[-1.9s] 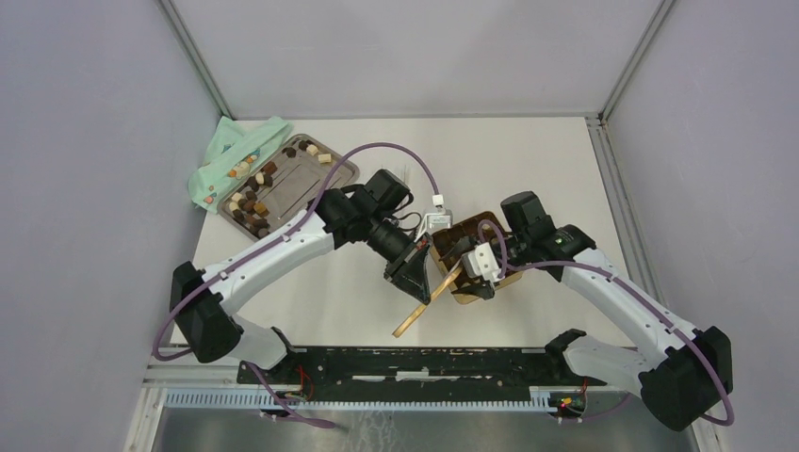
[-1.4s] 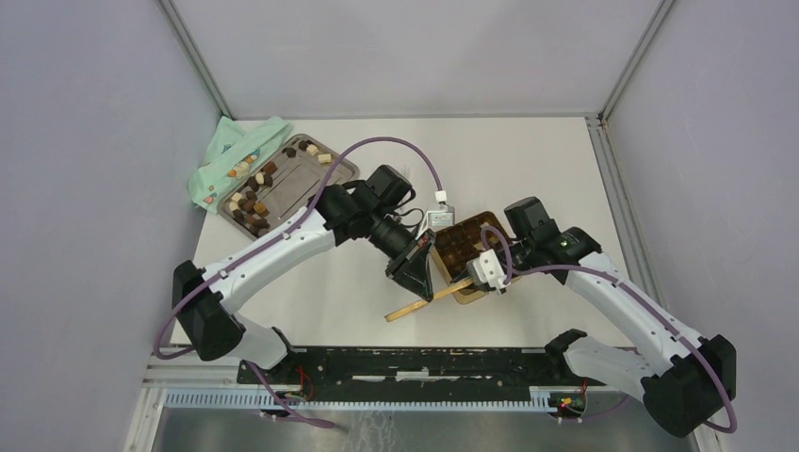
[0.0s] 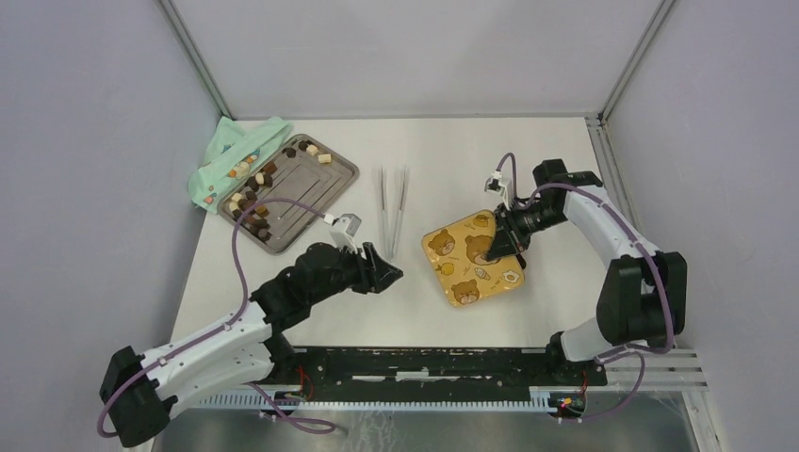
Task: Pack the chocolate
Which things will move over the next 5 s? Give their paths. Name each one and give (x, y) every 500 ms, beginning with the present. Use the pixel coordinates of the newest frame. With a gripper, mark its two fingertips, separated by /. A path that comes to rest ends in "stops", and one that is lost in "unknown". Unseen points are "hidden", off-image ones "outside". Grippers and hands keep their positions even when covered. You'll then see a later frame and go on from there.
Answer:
yellow bear-print tin lid: (473, 258) (475, 256) (484, 255) (490, 256) (488, 256) (486, 256) (485, 256) (484, 256) (478, 255) stops
robot's left gripper: (387, 269)/(401, 271) (416, 291)/(425, 292) (441, 287)/(449, 288) (448, 281)/(456, 282) (444, 279)/(454, 280) (415, 247)/(442, 253) (435, 214)/(457, 227) (441, 228)/(458, 239) (437, 242)/(447, 249) (420, 216)/(442, 222) (403, 256)/(405, 256)
robot's right gripper: (486, 256)/(487, 255) (487, 253)/(489, 252) (490, 247)/(493, 245) (500, 237)/(507, 233) (502, 223)/(511, 218) (514, 215)/(521, 198) (496, 299)/(492, 292) (493, 309)/(491, 305) (494, 296)/(492, 292) (497, 277)/(493, 261) (521, 213)/(526, 207)

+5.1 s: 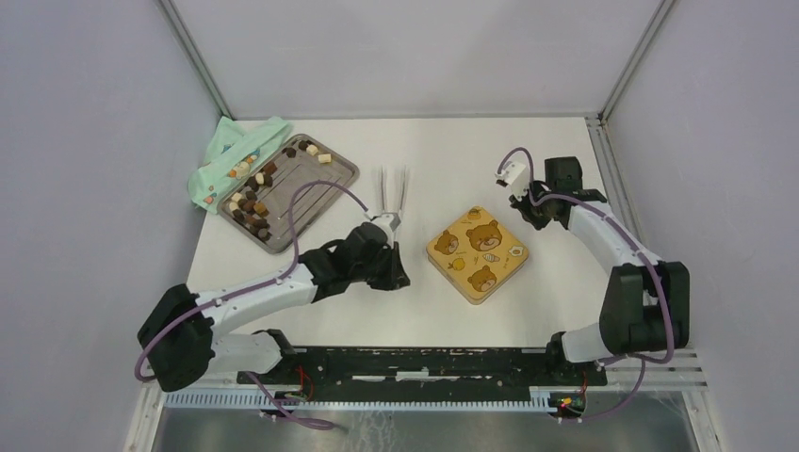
robot's left gripper: (407, 280)/(408, 280) (436, 277)/(436, 277) (440, 266)/(441, 267) (440, 263)/(442, 263) (436, 263)/(443, 264) (473, 250)/(475, 251) (493, 259)/(493, 259) (495, 259)/(495, 259) (471, 239)/(471, 239) (463, 259)/(463, 259) (388, 173)/(418, 182)
robot's right gripper: (524, 217)/(525, 216) (509, 253)/(509, 253) (526, 250)/(531, 246) (503, 233)/(526, 215) (508, 248)/(517, 245) (510, 247)/(517, 244) (530, 226)/(541, 208) (512, 256)/(512, 255) (514, 220)/(515, 217) (508, 233)/(512, 225) (559, 151)/(604, 130)

